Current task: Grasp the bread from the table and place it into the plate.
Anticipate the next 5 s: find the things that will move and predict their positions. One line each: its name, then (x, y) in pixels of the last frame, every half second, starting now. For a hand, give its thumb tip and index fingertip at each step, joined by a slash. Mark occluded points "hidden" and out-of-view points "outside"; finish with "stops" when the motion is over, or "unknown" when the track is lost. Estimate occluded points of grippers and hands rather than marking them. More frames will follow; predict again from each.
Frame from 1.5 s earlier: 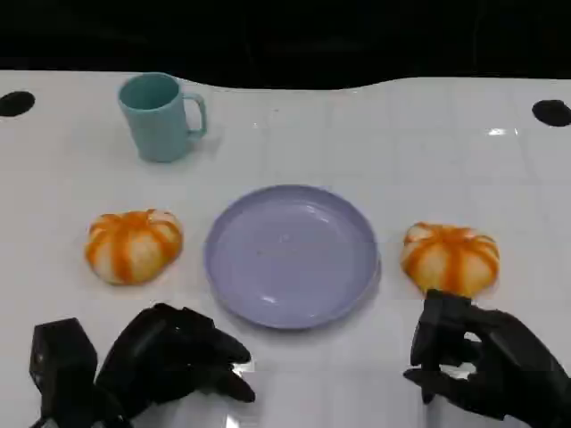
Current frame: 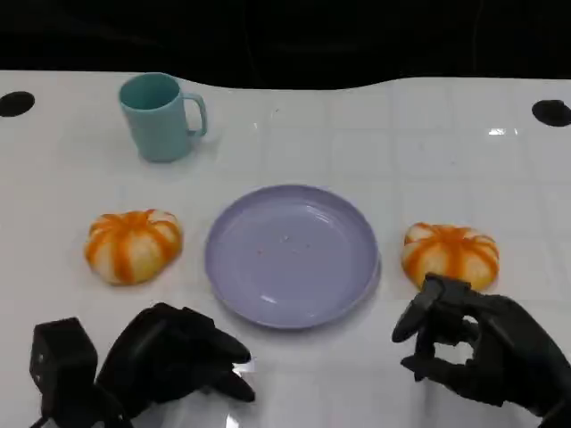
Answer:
orange striped bread bun: (450, 259) (450, 259) (450, 259) (450, 259) (450, 259) (449, 257) (447, 245) (444, 227) (424, 208) (356, 193) (312, 213)
left robot hand: (252, 398)/(248, 358) (252, 398)/(248, 358) (252, 399)/(248, 359) (252, 399)/(248, 360) (252, 402)/(249, 363) (252, 406)/(249, 366) (252, 409)/(248, 368) (252, 409)/(249, 369) (254, 409)/(251, 369) (258, 409)/(254, 369) (259, 409)/(254, 369)
right robot hand: (402, 362)/(395, 339) (413, 347)/(381, 280) (427, 328)/(397, 232) (433, 314)/(402, 215) (438, 309)/(410, 218) (438, 303)/(416, 222) (431, 287)/(415, 217) (427, 270)/(415, 211) (409, 251)/(397, 198) (347, 237)/(328, 185) (307, 256)/(284, 206)

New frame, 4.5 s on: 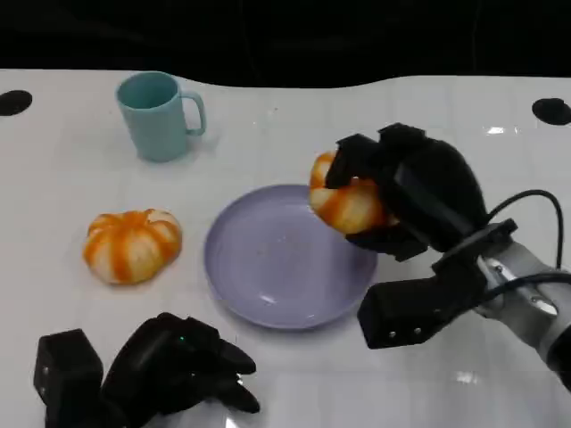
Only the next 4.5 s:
orange striped bread bun: (356, 193) (312, 213) (310, 252) (310, 262) (310, 272) stops
right robot hand: (347, 237)/(328, 185) (307, 256)/(284, 206) (310, 286)/(274, 228) (313, 287)/(280, 215) (317, 289)/(285, 202) (343, 290)/(317, 235) (389, 330)/(390, 314) (413, 367)/(426, 360) (409, 372)/(423, 365) (406, 367)/(420, 361)

